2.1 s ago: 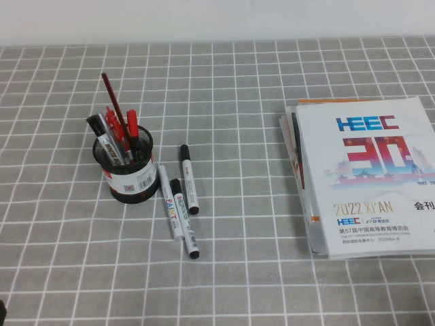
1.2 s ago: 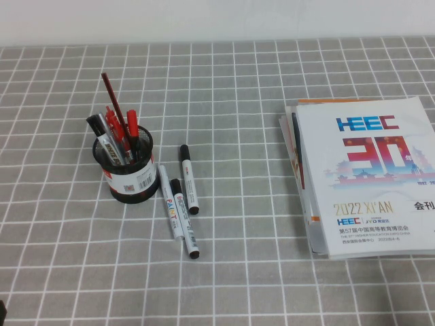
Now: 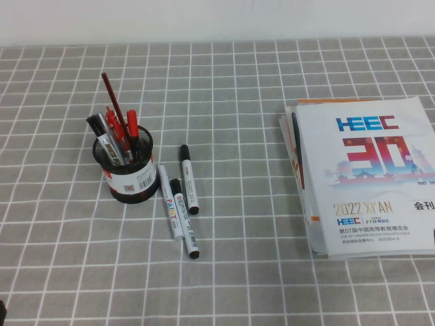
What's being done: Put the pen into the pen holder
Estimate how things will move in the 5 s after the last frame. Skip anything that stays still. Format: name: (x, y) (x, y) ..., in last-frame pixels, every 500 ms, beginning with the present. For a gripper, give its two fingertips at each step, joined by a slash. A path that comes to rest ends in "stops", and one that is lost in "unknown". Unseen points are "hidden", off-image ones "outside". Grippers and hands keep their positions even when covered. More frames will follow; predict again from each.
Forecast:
white marker with black cap: (189, 179) (189, 179) (189, 179) (189, 179) (189, 179) (189, 179) (207, 175) (229, 170) (241, 151) (236, 114) (193, 75)
robot's right gripper: outside (351, 189)/(351, 189) (249, 197)/(249, 197) (209, 171)/(209, 171) (191, 174)/(203, 170) (186, 189)/(205, 184) (192, 187)/(207, 182) (223, 188)/(229, 186) (243, 160)/(250, 158) (236, 130)/(243, 130) (193, 102)/(201, 98)

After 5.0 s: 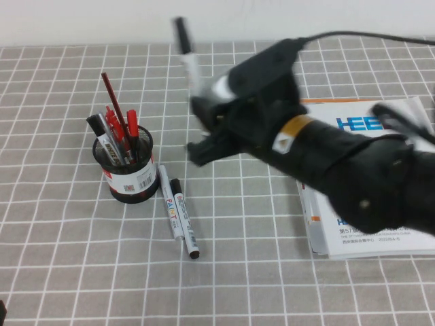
white marker with black cap: (193, 75) (118, 77) (125, 124) (118, 141) (116, 144) stops
robot's right gripper: (193, 102)/(201, 98) (119, 101)/(126, 96) (122, 130)/(135, 124) (128, 63)/(130, 62) (211, 100)/(211, 100) (336, 144)/(336, 144) outside outside outside outside outside

